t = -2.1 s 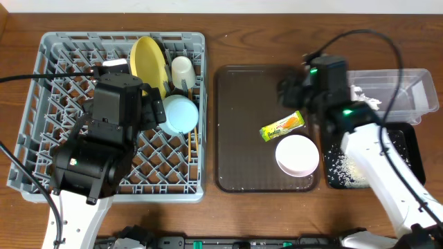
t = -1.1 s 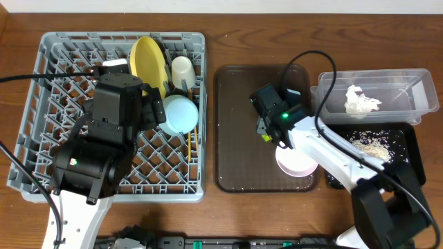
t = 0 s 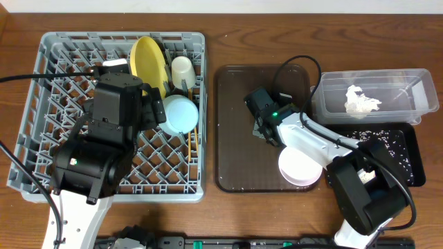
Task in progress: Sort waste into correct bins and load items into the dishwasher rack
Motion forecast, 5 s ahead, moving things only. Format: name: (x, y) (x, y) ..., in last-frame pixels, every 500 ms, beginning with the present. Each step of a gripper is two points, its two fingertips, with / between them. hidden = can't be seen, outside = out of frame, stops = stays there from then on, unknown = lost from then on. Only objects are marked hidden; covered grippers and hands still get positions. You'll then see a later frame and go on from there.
yellow snack wrapper: hidden hidden (277, 119) (277, 119) (277, 119) (274, 117) (274, 117) (273, 117) (277, 113) (281, 110) (284, 108)
robot's right gripper: (269, 128)/(276, 129) (267, 126)/(281, 130) (276, 111)/(292, 117) (274, 117)/(291, 122) (272, 116)/(291, 122) (267, 112)/(292, 121) (263, 111)/(289, 120) (263, 112)/(285, 120) (266, 118)/(278, 122) (273, 120)/(273, 120) (305, 89)/(305, 89)

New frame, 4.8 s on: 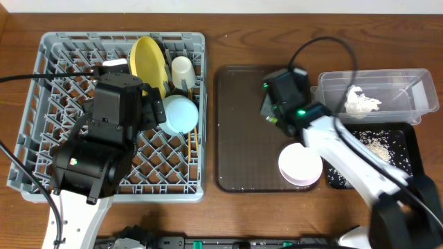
yellow snack wrapper: (284, 108) hidden hidden hidden (345, 98) stops
robot's left gripper: (110, 101)/(152, 93) (110, 101)/(152, 93) (110, 101)/(152, 93) (110, 101)/(152, 93) (110, 101)/(152, 93) (110, 101)/(152, 93) (110, 100)/(152, 93) (110, 100)/(152, 93) (132, 106)/(171, 101) (190, 153)/(223, 156) (235, 154)/(260, 164)
robot's right gripper: (278, 99)/(278, 99) (349, 89)/(349, 89) (375, 91)/(375, 92) (375, 81)/(377, 83) (363, 68)/(378, 99) (368, 81)/(393, 110) (363, 96)/(391, 123) stops

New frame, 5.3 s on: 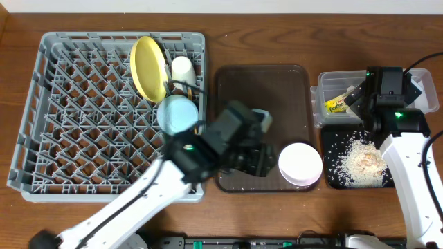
pinkish white bowl: (300, 164) (300, 164) (297, 165) (293, 165) (272, 154) (267, 153) (267, 153) (267, 153) (267, 153) (263, 155) (227, 126)
robot's left gripper: (263, 157)/(279, 162) (300, 178)/(303, 179) (287, 163)/(288, 163) (277, 157)/(278, 157) (244, 141)/(247, 142) (269, 136)/(285, 143) (279, 156)/(297, 164) (284, 161)/(294, 166) (282, 163)/(290, 167) (284, 164)/(285, 165) (254, 124)/(255, 124)

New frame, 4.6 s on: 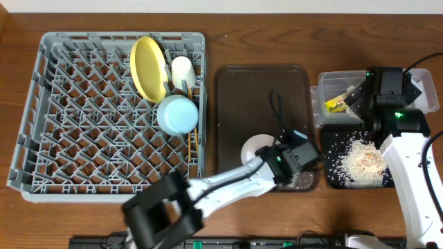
pinkish white bowl: (262, 156) (218, 119) (199, 122) (185, 136) (181, 143) (176, 151) stops
robot's left gripper: (281, 164)/(282, 164) (227, 119)/(227, 119) (195, 116)/(195, 116) (178, 124)/(178, 124) (168, 126)/(168, 123) (158, 132)/(157, 123) (135, 135)/(144, 126) (117, 143)/(140, 127) stops
robot's right gripper: (363, 96)/(391, 123) (363, 96)/(391, 122) (363, 96)/(391, 123) (363, 96)/(391, 123) (363, 96)/(391, 123) (363, 96)/(391, 122) (363, 96)/(391, 122) (363, 96)/(391, 122) (363, 96)/(391, 122) (369, 92)/(396, 121) (391, 89)/(417, 122)

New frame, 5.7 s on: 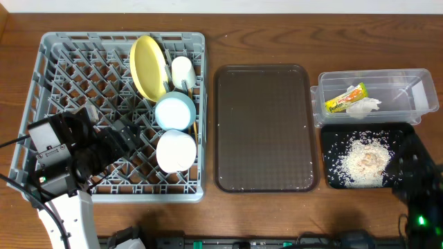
robot's left gripper: (116, 144)/(140, 127) (116, 144)/(140, 127) (116, 144)/(140, 127) (116, 144)/(140, 127) (116, 144)/(140, 127) (116, 144)/(140, 127) (116, 144)/(140, 127) (119, 143)/(144, 127) (132, 154)/(163, 147) (135, 164)/(166, 161) (135, 138)/(168, 143)
robot's right gripper: (413, 136)/(439, 164) (413, 149)/outside (361, 133)/(400, 132) (331, 134)/(373, 132) (317, 145)/(356, 139) stops

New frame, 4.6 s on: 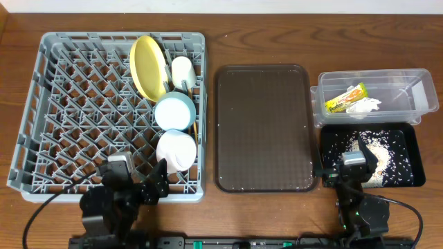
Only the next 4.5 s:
robot's left gripper: (135, 162)/(166, 160) (133, 134)/(167, 140) (136, 133)/(168, 139) (123, 142)/(156, 140) stops

